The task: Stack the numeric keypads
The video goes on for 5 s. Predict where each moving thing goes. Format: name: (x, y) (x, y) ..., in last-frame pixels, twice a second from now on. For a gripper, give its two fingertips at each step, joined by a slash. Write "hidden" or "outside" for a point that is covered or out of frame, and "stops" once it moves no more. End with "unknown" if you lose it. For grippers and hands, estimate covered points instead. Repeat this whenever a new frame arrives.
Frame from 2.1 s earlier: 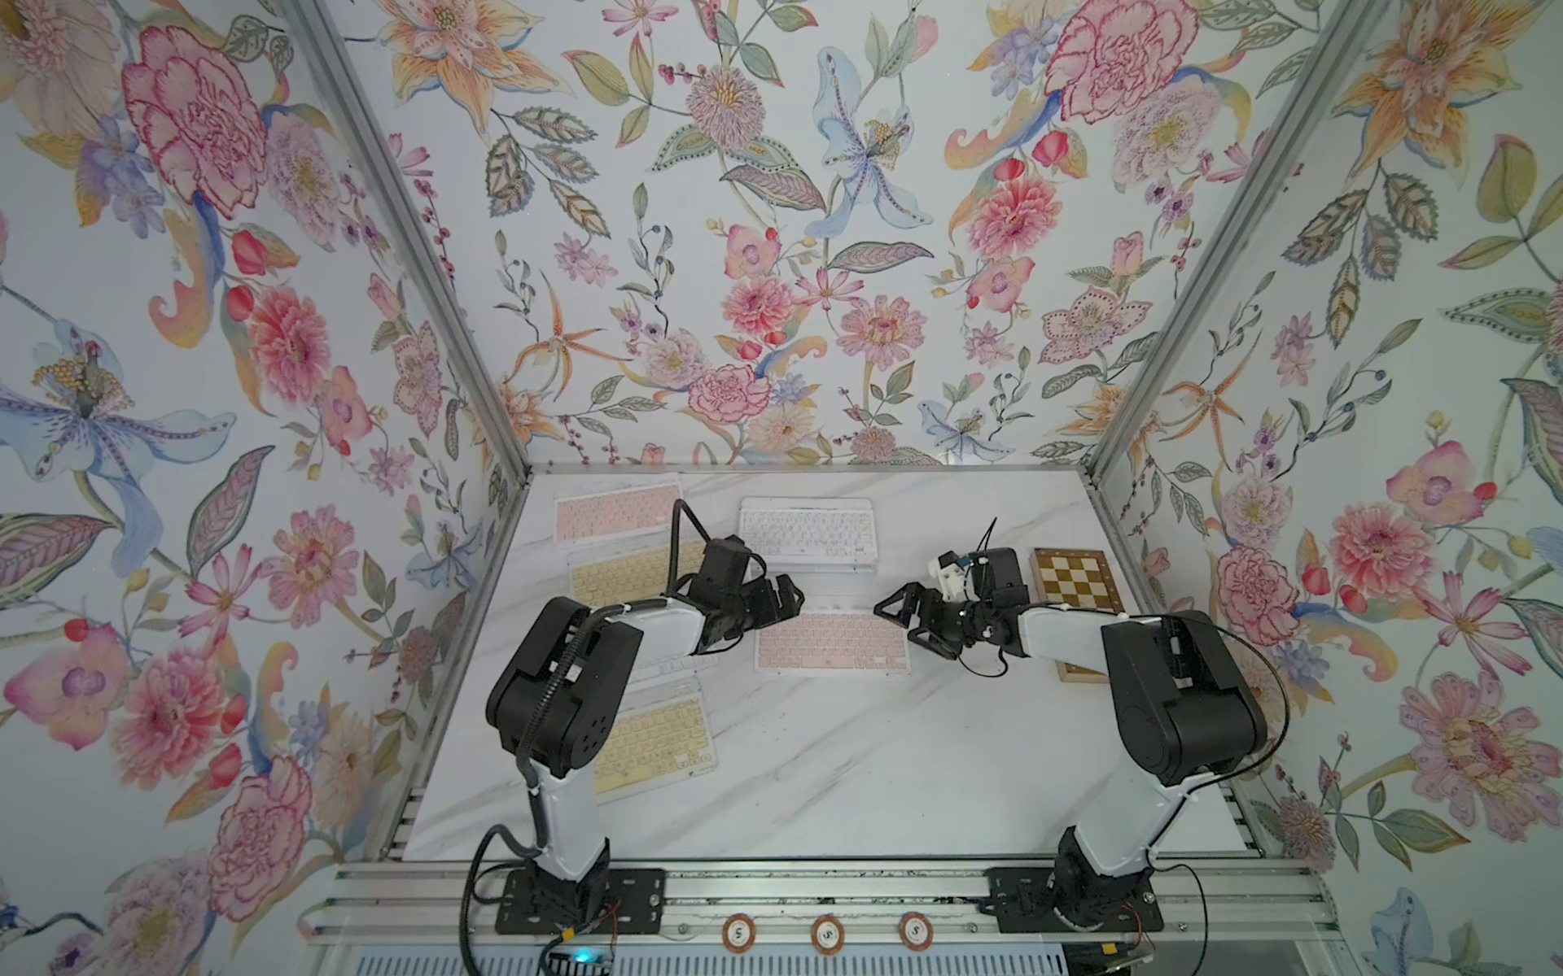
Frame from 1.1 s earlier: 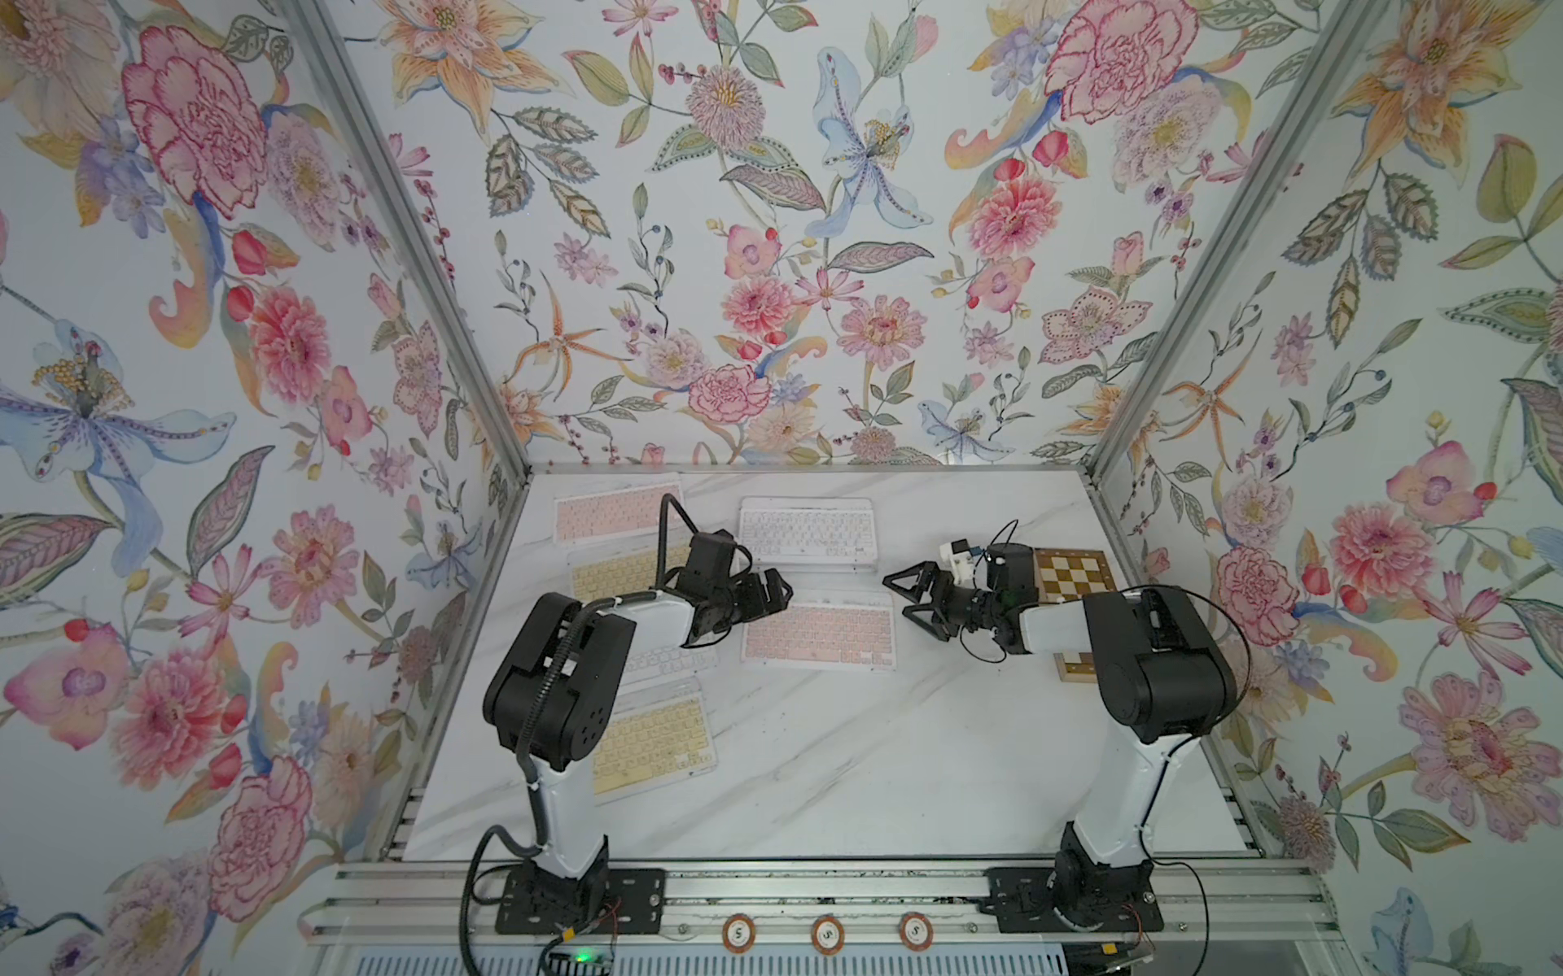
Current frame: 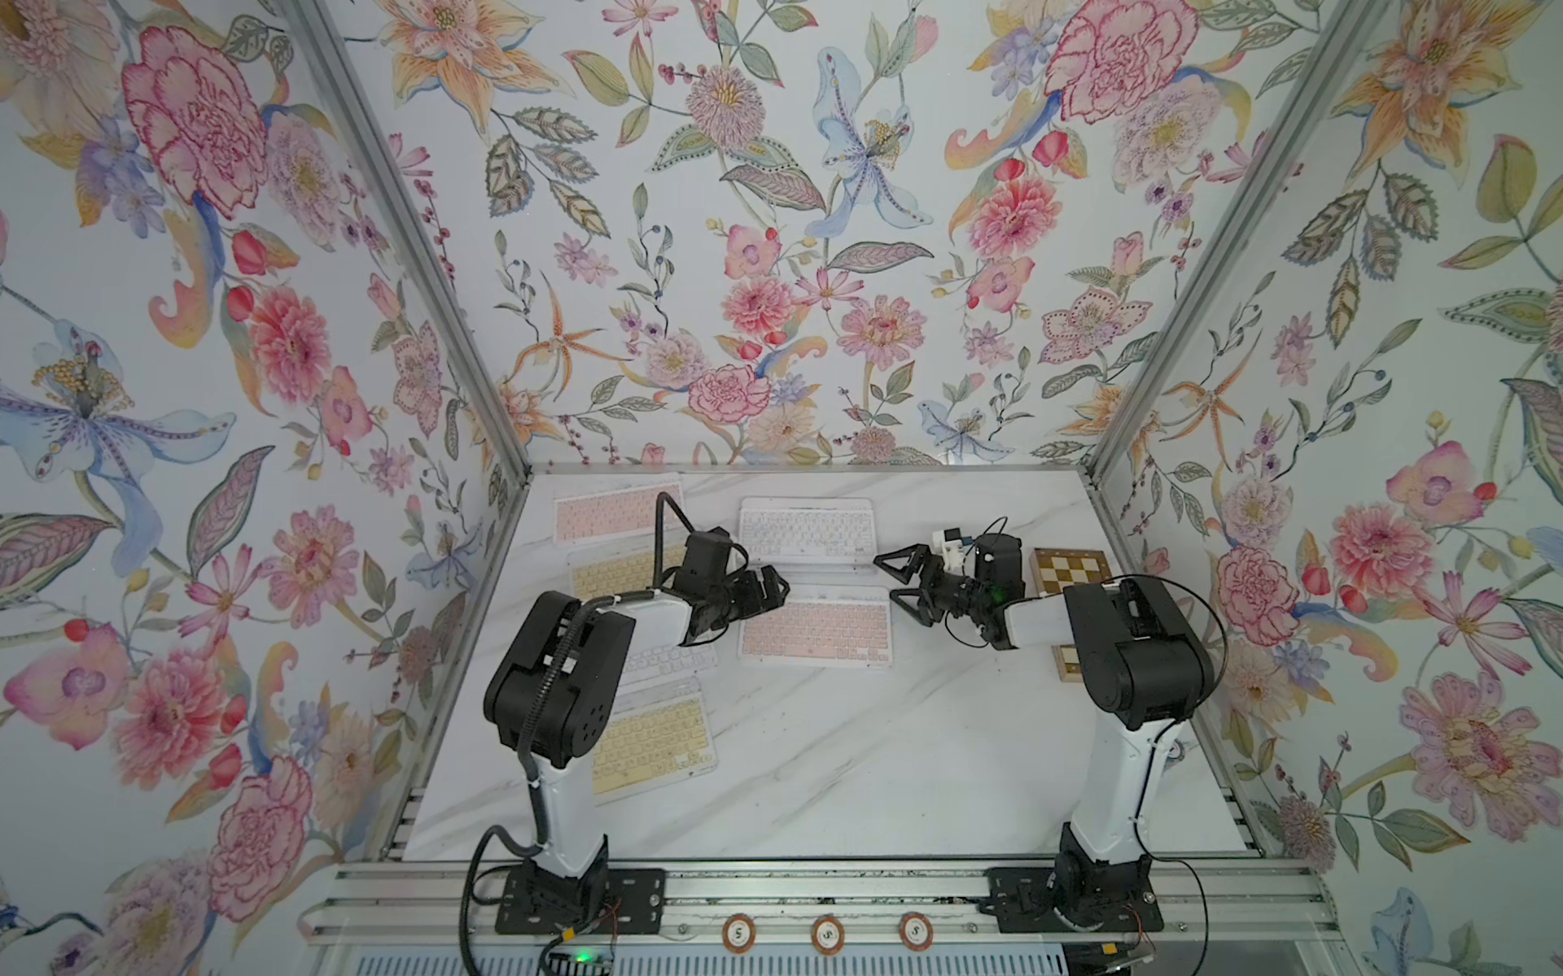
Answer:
pink keyboard: (816, 630) (816, 620) (818, 603) (816, 587) (806, 601) (799, 605) (792, 604) (788, 608) (799, 599) (811, 554) (823, 509)
robot's left gripper: (744, 606)/(789, 589) (746, 603)/(786, 582) (747, 612)/(777, 582) (747, 614)/(774, 580) (763, 611)/(788, 579) (764, 609)/(788, 576) (767, 605)/(790, 573) (767, 605)/(790, 573) (755, 567)/(780, 536) (733, 517)/(763, 489) (730, 497)/(763, 470)
robot's right gripper: (875, 561)/(889, 594) (876, 551)/(889, 582) (869, 520)/(879, 547) (856, 487)/(859, 515) (821, 516)/(825, 553) (813, 516)/(828, 558) (803, 527)/(828, 553) (812, 560)/(829, 569) (846, 560)/(850, 562) (882, 497)/(883, 498) (882, 461)/(883, 463)

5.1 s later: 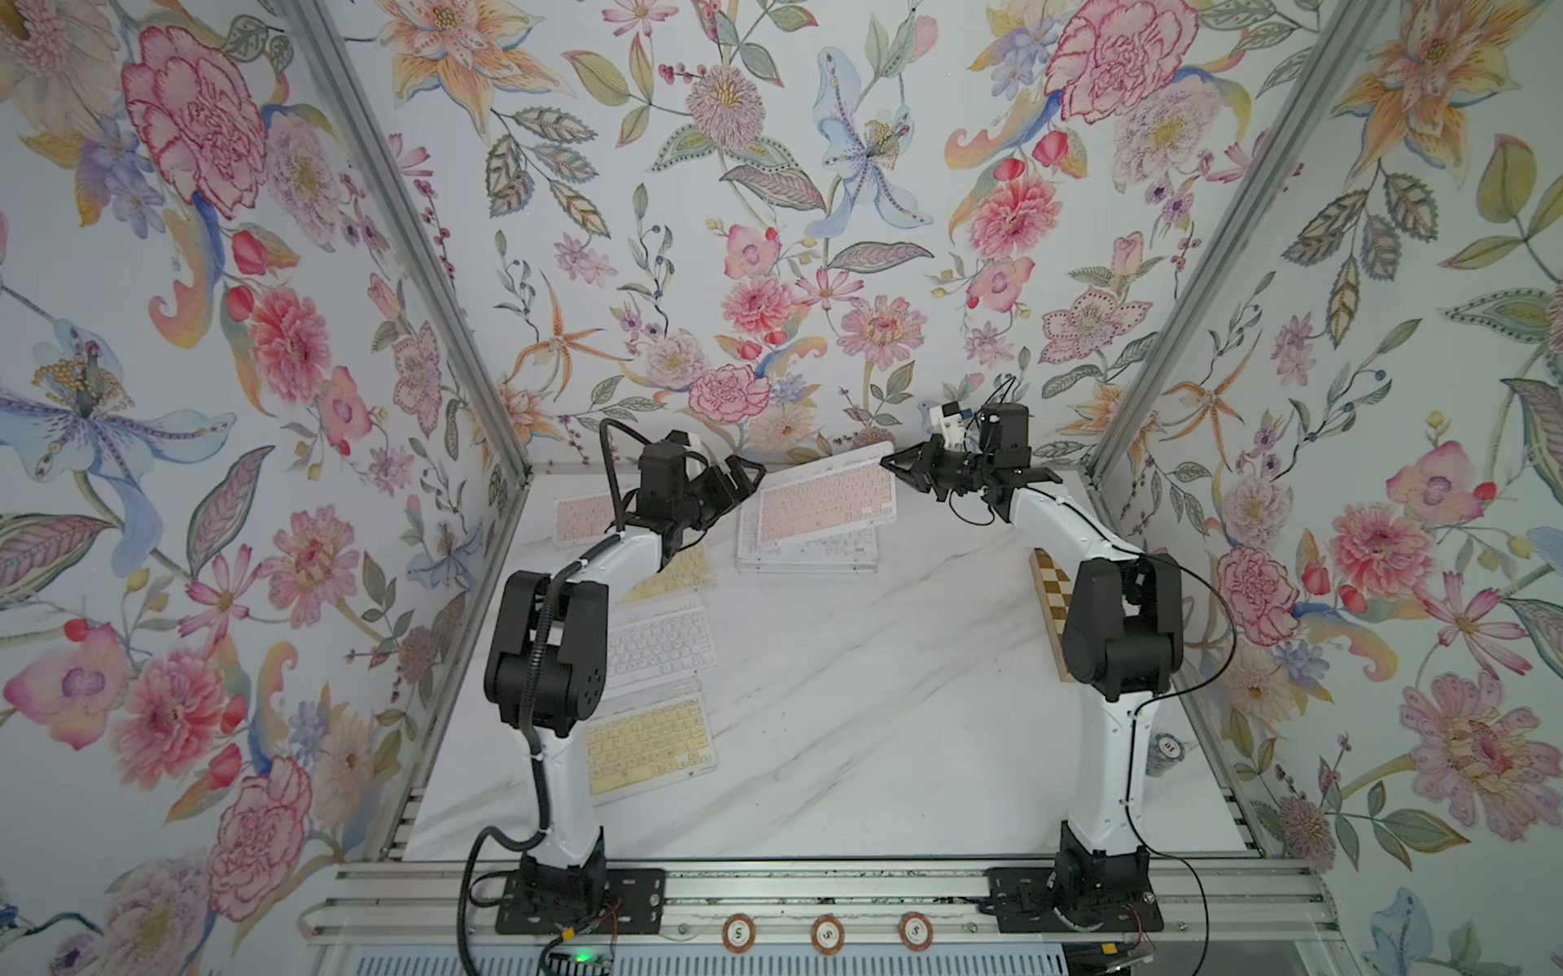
pink keyboard: (825, 500) (817, 510) (811, 517) stops
robot's left gripper: (729, 495)/(762, 468) (733, 517)/(765, 491) (735, 520)/(766, 493) stops
robot's right gripper: (882, 461)/(882, 462) (867, 477)/(868, 479) (863, 489)/(864, 492) (862, 488)/(863, 491) (863, 489)/(864, 491) (865, 500)/(866, 502) stops

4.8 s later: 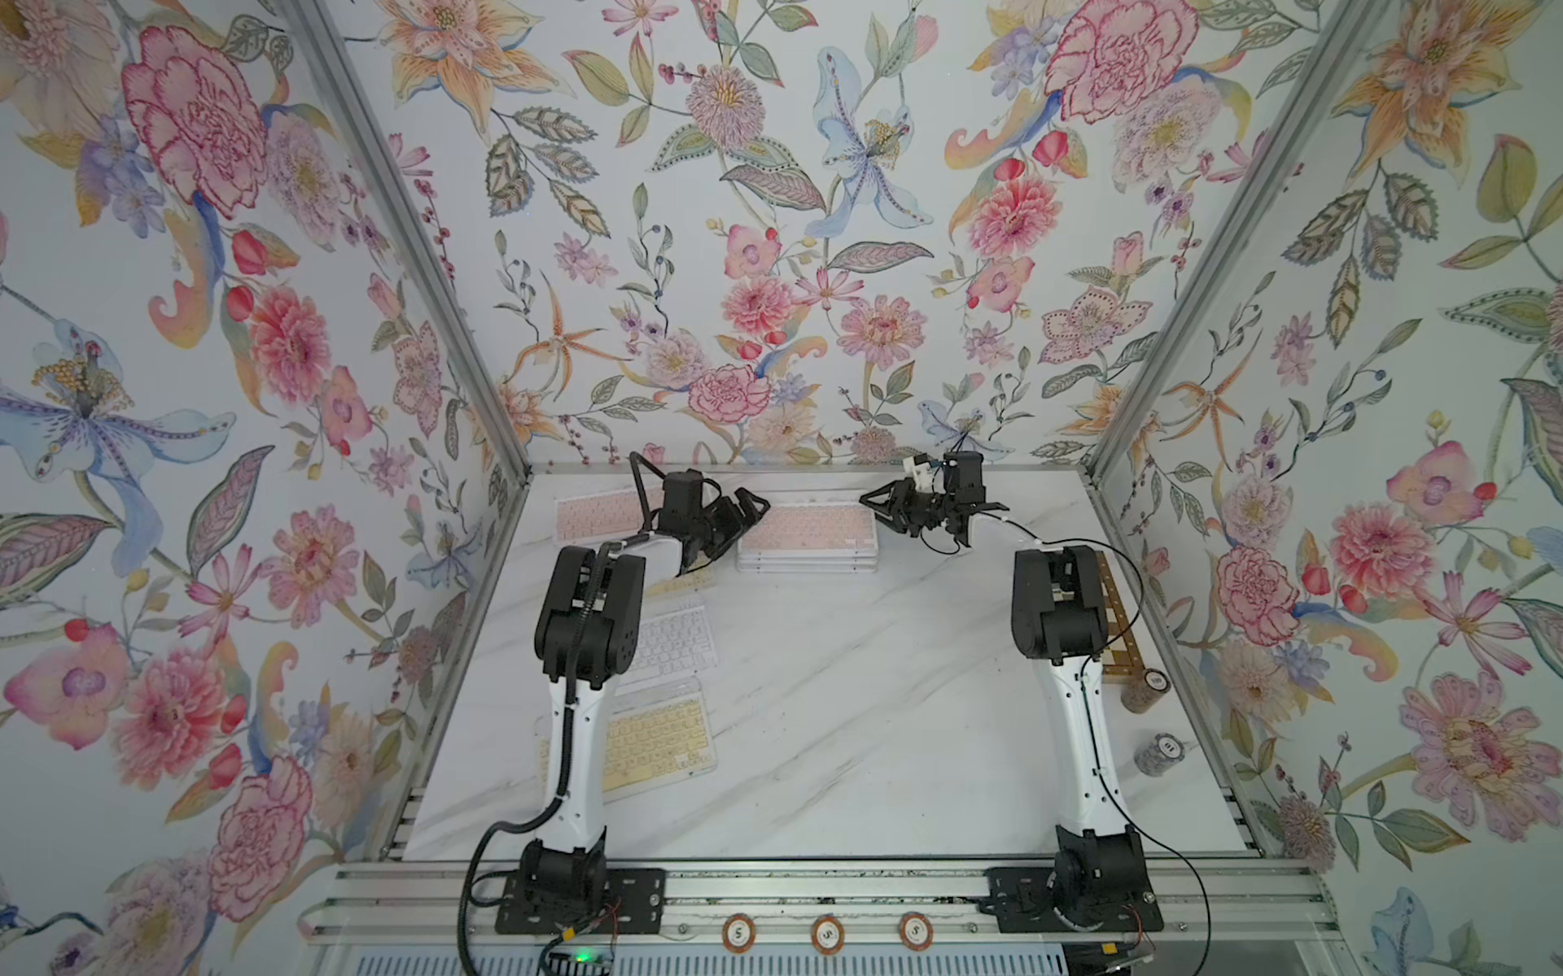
yellow keyboard: (635, 747) (635, 747) (635, 747) (635, 747) (635, 747) (635, 750) (704, 725) (781, 693) (813, 681) (832, 676) (852, 670)
robot's left gripper: (736, 532)/(766, 503) (736, 531)/(766, 503) (723, 535)/(758, 509) (653, 555)/(707, 538) (662, 671)/(722, 667) (690, 708)/(750, 710) (736, 692)/(794, 694) (860, 606)/(913, 607) (714, 666)/(766, 649) (735, 689)/(781, 665) (778, 656)/(823, 634)
robot's right gripper: (862, 499)/(867, 509) (865, 498)/(875, 510) (880, 506)/(902, 527) (879, 531)/(914, 550) (866, 559)/(913, 566) (883, 572)/(931, 580) (909, 568)/(954, 584) (973, 564)/(1013, 594) (880, 599)/(925, 613) (847, 635)/(890, 645) (890, 630)/(931, 652)

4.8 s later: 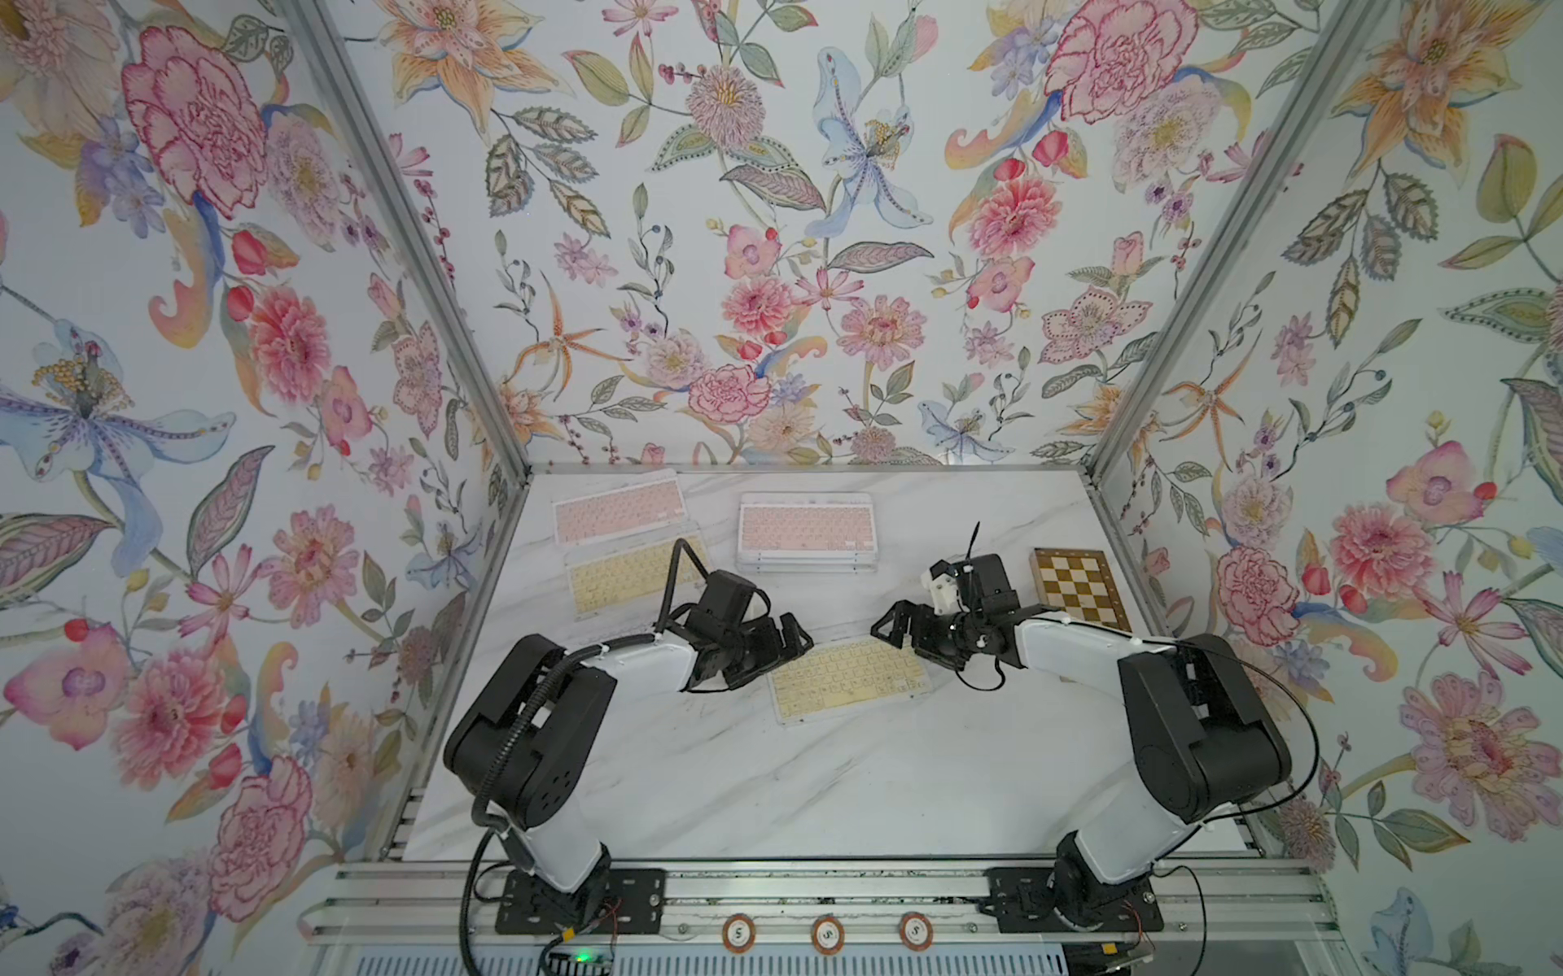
yellow keyboard: (845, 673) (867, 664) (852, 659) (845, 658) (849, 656) (846, 656) (843, 654) (838, 652) (834, 640) (832, 622) (829, 606)
robot's left gripper: (767, 668)/(812, 645) (788, 644)/(833, 625) (779, 630)/(824, 611) (774, 626)/(819, 609) (773, 625)/(817, 609) (773, 623)/(817, 607) (770, 615)/(814, 599) (768, 612)/(811, 595) (766, 609)/(803, 585) (766, 612)/(792, 576) (766, 617)/(786, 577)
robot's right gripper: (872, 632)/(914, 650) (928, 619)/(963, 651) (895, 624)/(928, 654) (899, 613)/(928, 646) (908, 593)/(931, 627) (905, 589)/(924, 624) (898, 586)/(917, 621) (897, 579)/(916, 616) (898, 554)/(912, 591) (893, 520)/(900, 550) (874, 519)/(867, 554)

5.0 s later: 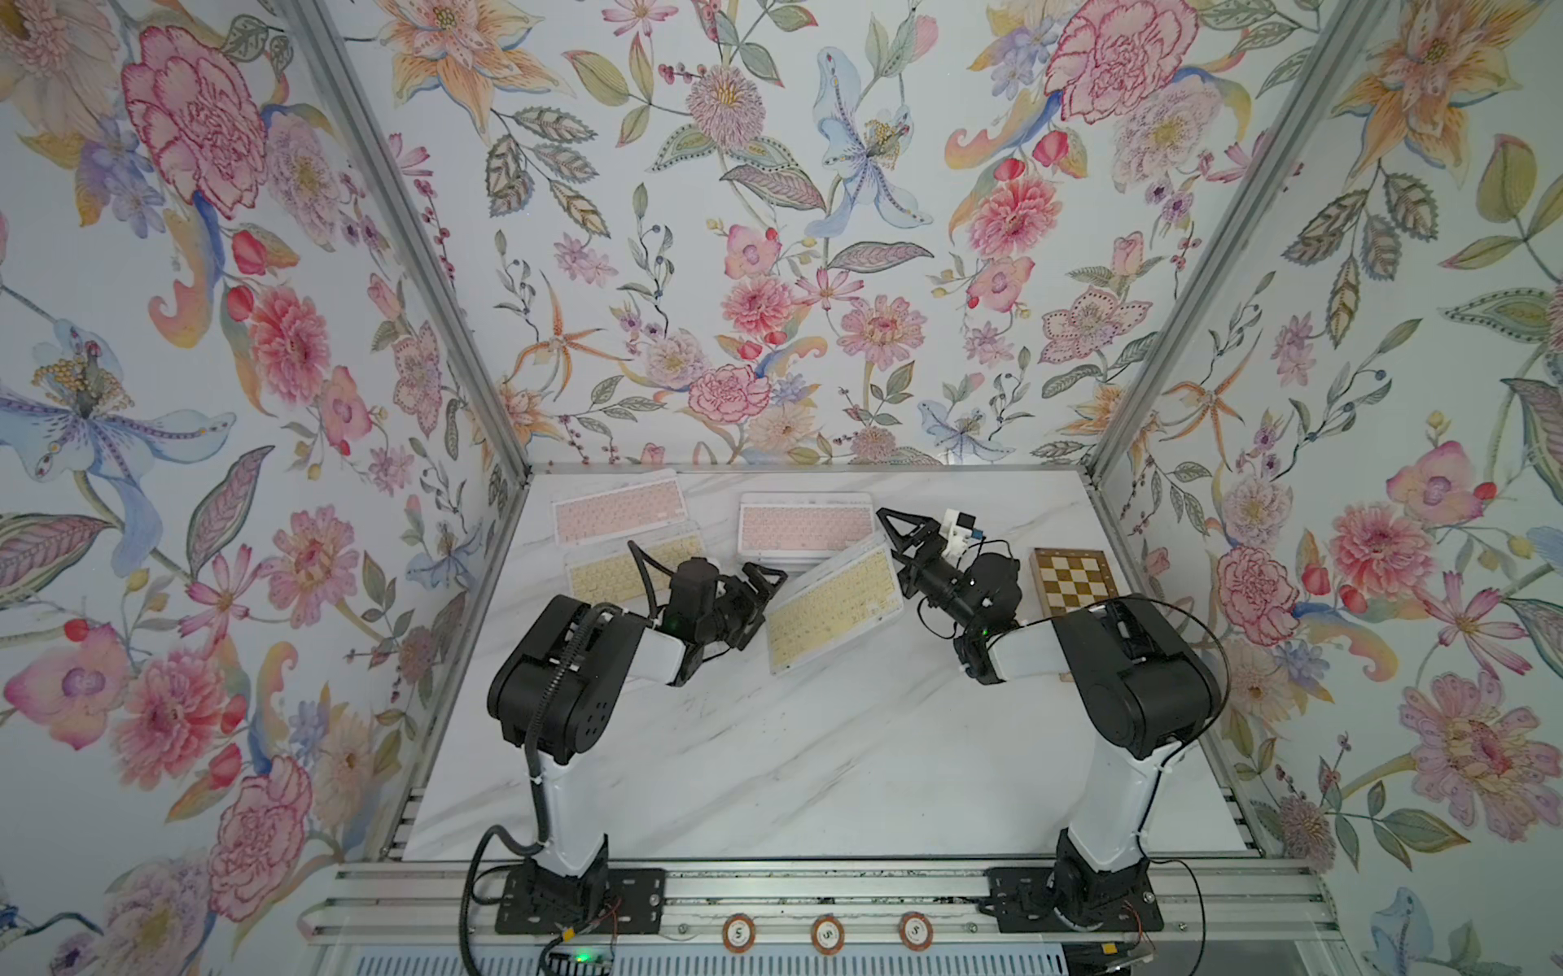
yellow keyboard: (830, 605) (814, 612) (799, 620) (791, 615) (791, 615) (799, 601) (812, 557) (815, 517) stops
robot's left gripper: (765, 616)/(786, 576) (769, 613)/(788, 573) (768, 611)/(786, 570) (768, 609)/(786, 569) (765, 611)/(783, 571) (759, 606)/(778, 567) (729, 523)/(759, 489) stops
robot's right gripper: (879, 512)/(873, 547) (848, 534)/(841, 582) (822, 545)/(824, 602) (822, 553)/(827, 594) (823, 559)/(835, 586) (854, 586)/(856, 589) (880, 511)/(881, 513) (869, 493)/(870, 494) stops

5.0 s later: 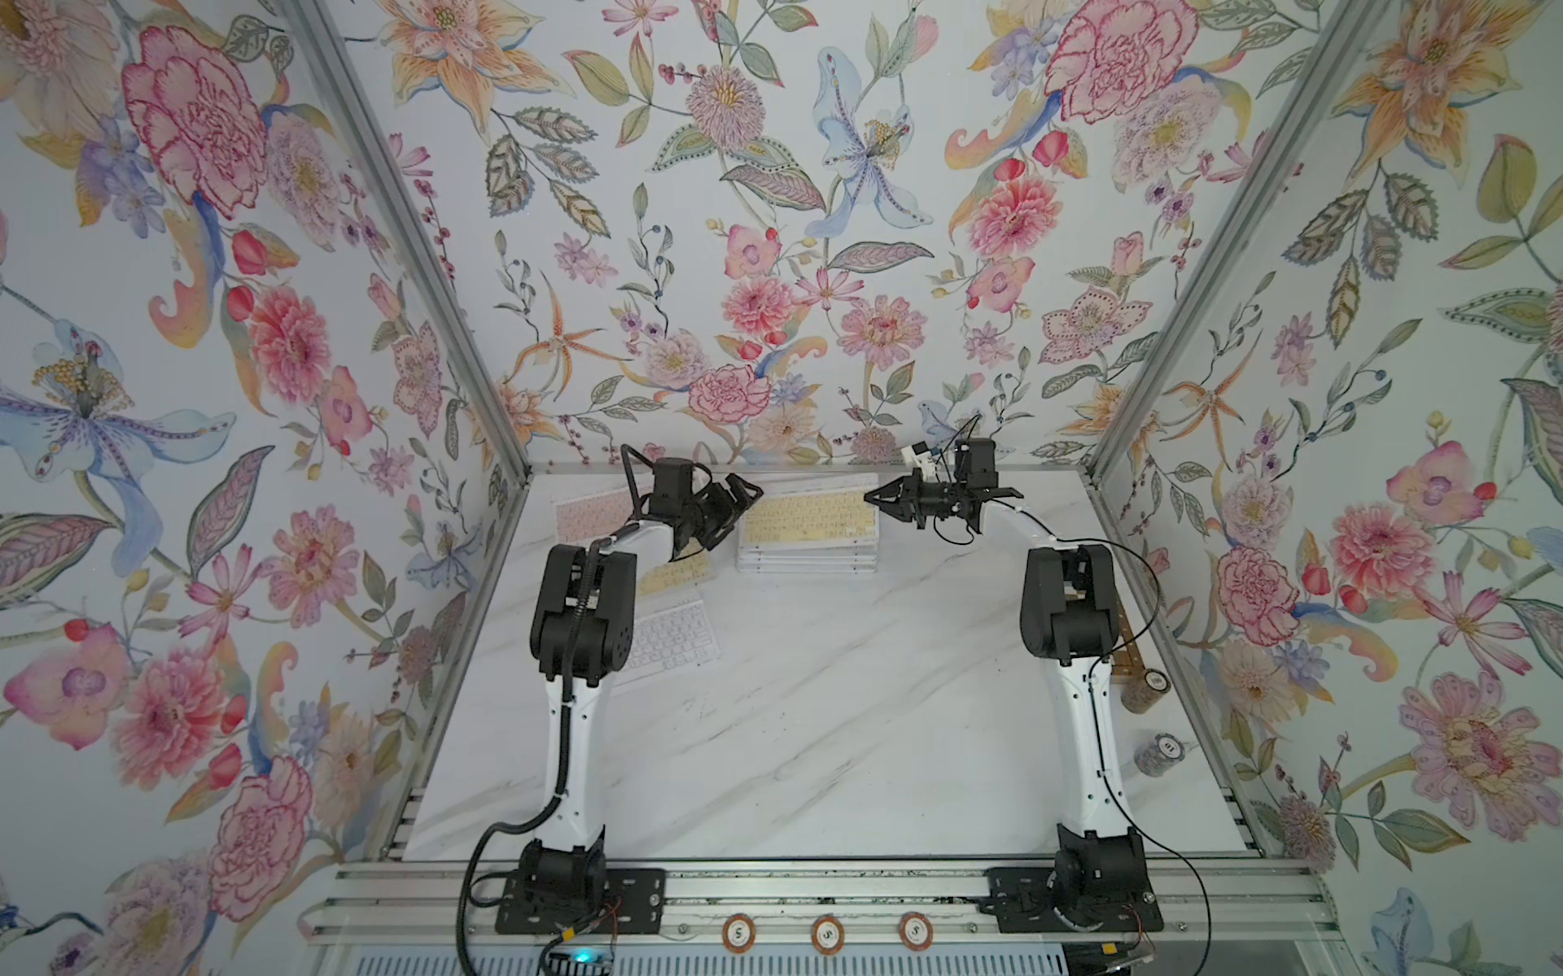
white keyboard: (637, 647) (637, 647) (637, 647) (637, 647) (637, 647) (637, 647) (637, 647) (637, 647) (637, 647) (647, 646) (672, 644)
robot's left gripper: (734, 522)/(761, 491) (736, 522)/(763, 491) (736, 523)/(763, 492) (736, 521)/(763, 489) (738, 525)/(766, 493) (737, 528)/(765, 495) (736, 529)/(765, 497) (733, 531)/(764, 500) (674, 569)/(724, 550) (661, 639)/(713, 621) (727, 632)/(778, 621)
robot's right gripper: (866, 497)/(866, 499) (866, 495)/(867, 497) (864, 508)/(865, 510) (864, 502)/(866, 507) (865, 501)/(869, 510) (857, 502)/(866, 511) (859, 496)/(874, 507) (864, 496)/(891, 513) (863, 540)/(918, 537) (855, 609)/(912, 597) (870, 606)/(929, 602)

